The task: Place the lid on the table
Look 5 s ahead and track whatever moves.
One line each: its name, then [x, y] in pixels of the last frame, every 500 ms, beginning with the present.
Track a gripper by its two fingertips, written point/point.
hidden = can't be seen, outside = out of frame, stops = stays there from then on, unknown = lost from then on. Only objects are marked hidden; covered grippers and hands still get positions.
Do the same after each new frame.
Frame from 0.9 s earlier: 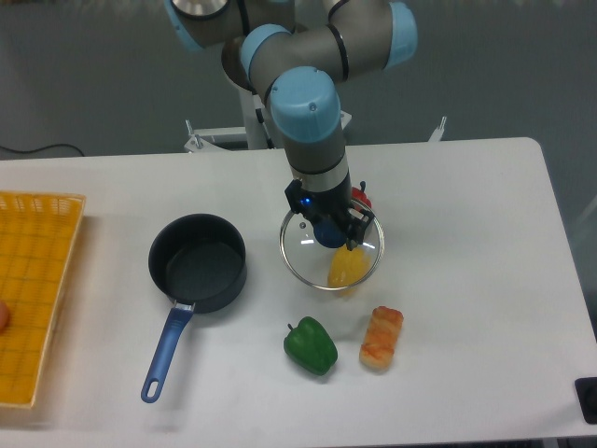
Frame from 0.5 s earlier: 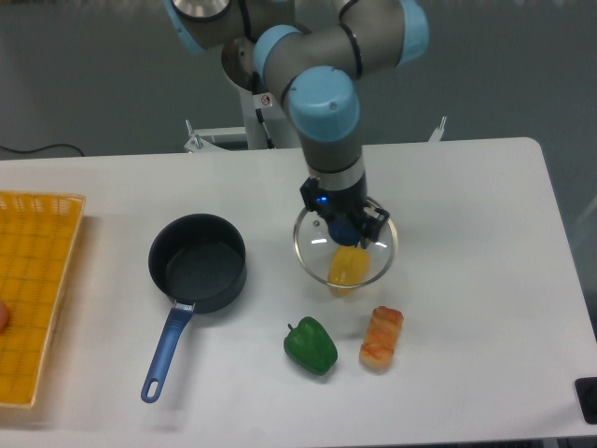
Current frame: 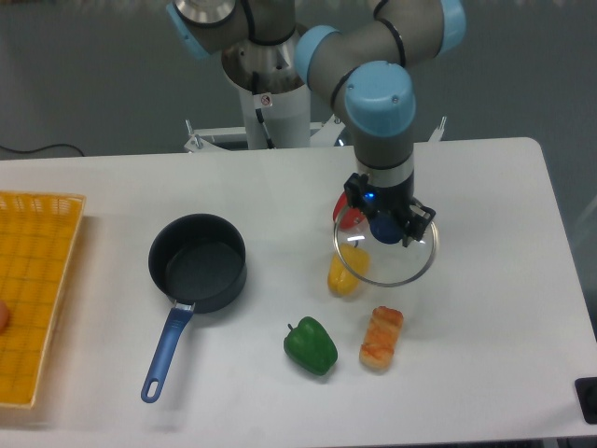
glass lid with blue knob: [385, 243] [414, 244] [442, 253] [452, 266] [461, 280] [473, 294] [485, 308] [491, 318] [493, 325] stops
gripper: [407, 241]/[377, 225] [434, 244]/[403, 227] [471, 251]/[439, 234] [476, 268]/[446, 251] [485, 284]/[456, 266] [494, 297]/[465, 279] [510, 311]/[479, 293] [517, 323]/[487, 306] [516, 328]/[486, 311] stops

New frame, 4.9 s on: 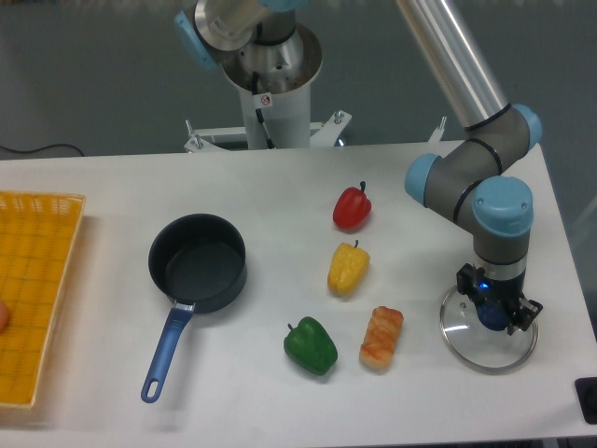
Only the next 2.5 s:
gripper: [512, 329]/[483, 311] [512, 329]/[483, 312] [510, 330]/[480, 312] [517, 332]/[473, 305] [513, 318]/[468, 292] [461, 305]/[421, 276]

